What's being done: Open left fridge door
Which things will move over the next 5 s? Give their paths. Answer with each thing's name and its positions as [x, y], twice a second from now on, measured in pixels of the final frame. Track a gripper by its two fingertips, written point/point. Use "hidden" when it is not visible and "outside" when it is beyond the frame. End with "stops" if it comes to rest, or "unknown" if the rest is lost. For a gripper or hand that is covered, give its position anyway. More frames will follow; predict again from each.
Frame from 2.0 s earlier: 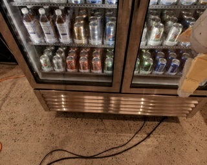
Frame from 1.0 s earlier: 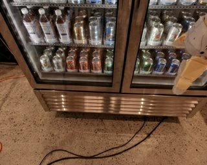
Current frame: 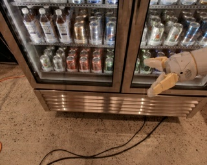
robot gripper with yellow fingers: [145, 62]/[150, 95] [140, 58]/[147, 92] [134, 49]/[139, 88] [127, 41]/[132, 84] [124, 40]/[132, 83] [121, 40]/[131, 82] [122, 39]/[127, 80] [123, 38]/[124, 76] [124, 37]/[123, 75] [126, 26]/[120, 58] [127, 23]/[120, 53]

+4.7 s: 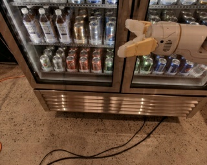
steel-framed glass fridge door: [69, 43] [68, 46] [68, 49] [68, 50] [67, 52] [67, 52] [67, 52] [70, 51] [77, 51] [81, 50] [81, 50]
robot gripper with yellow fingers: [127, 23]/[119, 53] [127, 23]/[120, 53] [131, 23]/[122, 53] [136, 24]/[126, 52] [141, 24]/[129, 51] [141, 20]/[124, 43] [141, 17]/[120, 36] [141, 16]/[118, 31] [143, 19]/[121, 30] [144, 22]/[123, 29] [139, 22]/[121, 26]

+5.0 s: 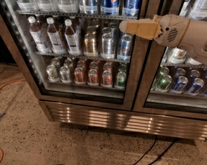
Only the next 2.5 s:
steel-framed glass fridge door: [81, 50] [81, 50] [81, 50] [80, 50] [78, 50] [28, 92]
robot gripper with yellow fingers: [139, 22]/[121, 26] [130, 21]/[124, 23] [128, 20]/[125, 22] [128, 20]/[126, 22] [126, 20]/[124, 22] [126, 20]/[124, 22]

